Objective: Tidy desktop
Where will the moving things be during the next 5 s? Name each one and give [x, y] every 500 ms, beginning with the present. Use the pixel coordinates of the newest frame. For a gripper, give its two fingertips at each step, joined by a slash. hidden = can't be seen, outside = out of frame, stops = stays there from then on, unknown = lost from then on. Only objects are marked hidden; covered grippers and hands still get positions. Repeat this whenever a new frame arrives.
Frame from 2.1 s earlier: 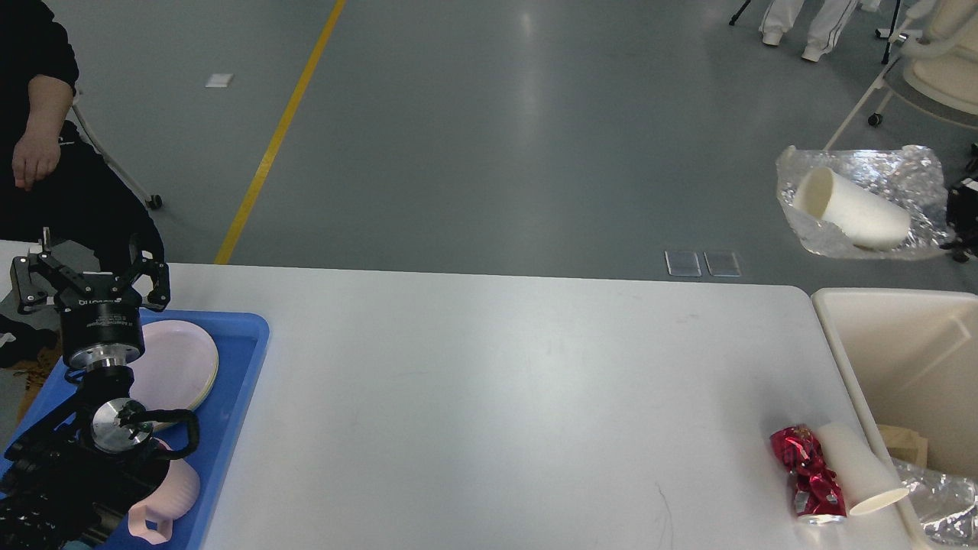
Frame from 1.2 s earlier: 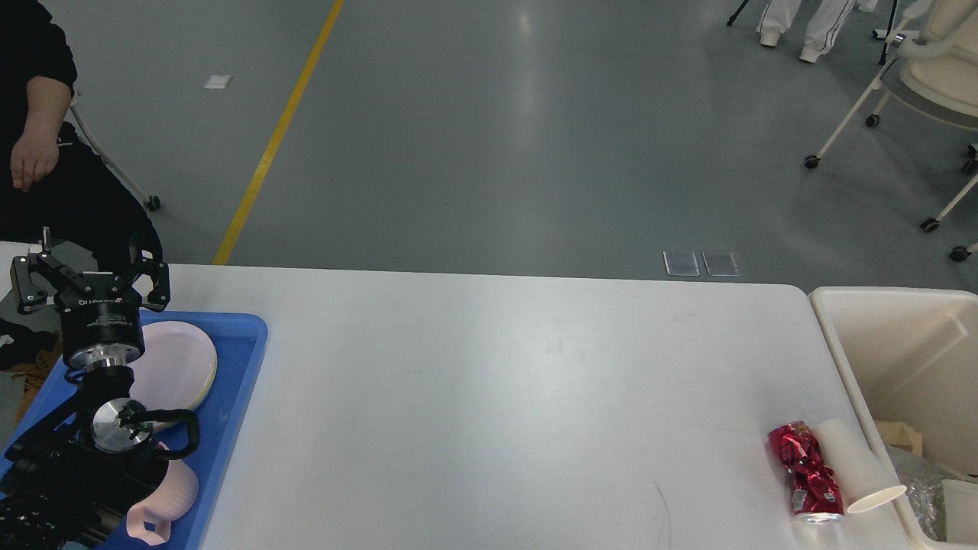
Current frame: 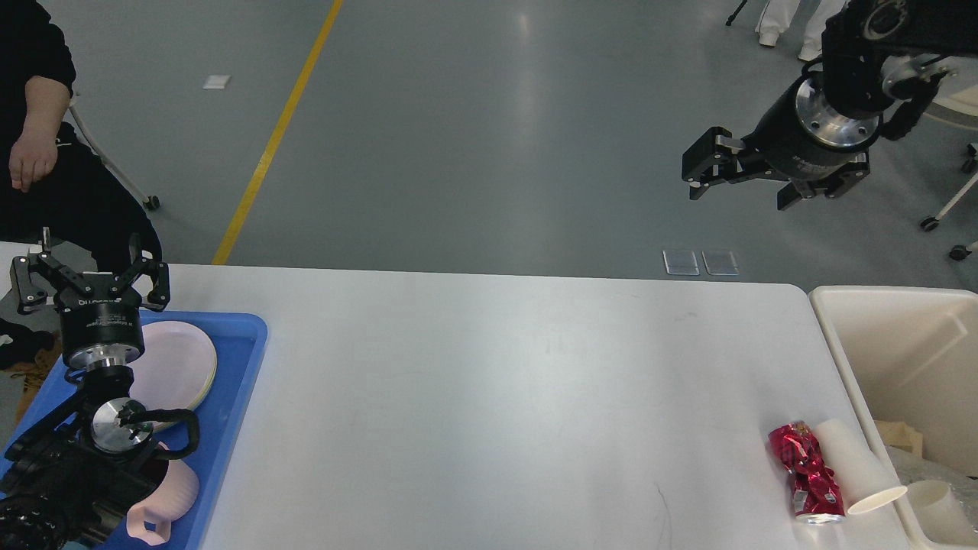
crushed red can: [808, 474] [808, 474] [808, 474] [808, 474] [808, 474] [808, 476] [795, 478] [750, 421] [718, 256] [809, 208] [930, 311]
white paper cup: [859, 469] [859, 469] [859, 469] [859, 469] [859, 469] [861, 469] [871, 470] [880, 466] stops
robot's right gripper: [691, 194]/[770, 203] [665, 299]/[742, 293] [713, 431]/[785, 428] [757, 478]/[827, 470] [778, 482]/[844, 477] [792, 487]/[828, 484] [805, 488]/[807, 488] [759, 447]/[759, 447] [715, 284]/[715, 284] [779, 178]/[779, 178] outside

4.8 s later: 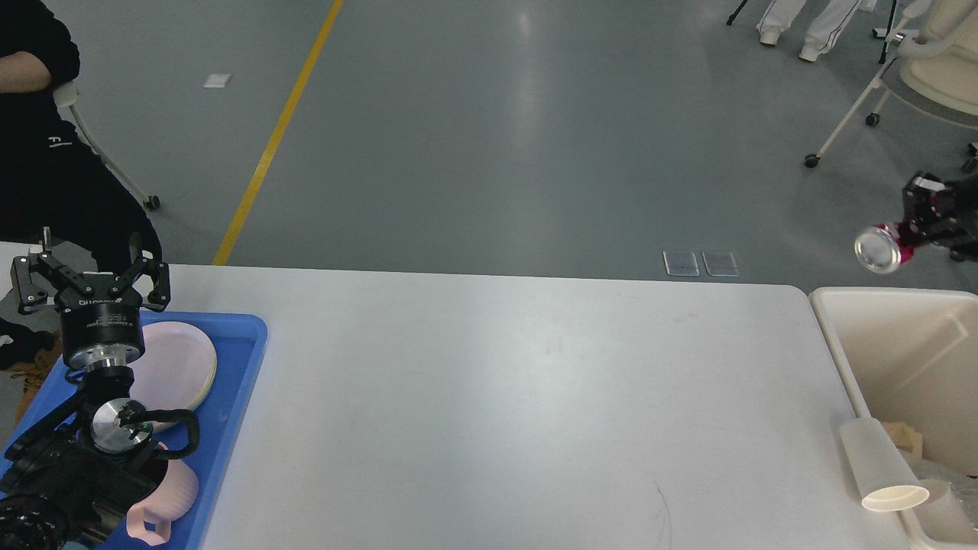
crushed red can: [888, 244] [973, 378] [961, 413] [948, 447] [944, 458] stops
white paper cup: [880, 466] [880, 466] [882, 467] [883, 467] [883, 467] [882, 467] [882, 467] [875, 467] [869, 467] [843, 321] [871, 206]
robot's right gripper: [891, 226]/[891, 226] outside [945, 303]/outside [773, 188]/[850, 204] [711, 170]/[793, 172] [803, 393]/[878, 388] [840, 448]/[915, 447] [852, 456]/[906, 456] [869, 467]/[869, 467] [823, 366]/[823, 366] [823, 157]/[823, 157]

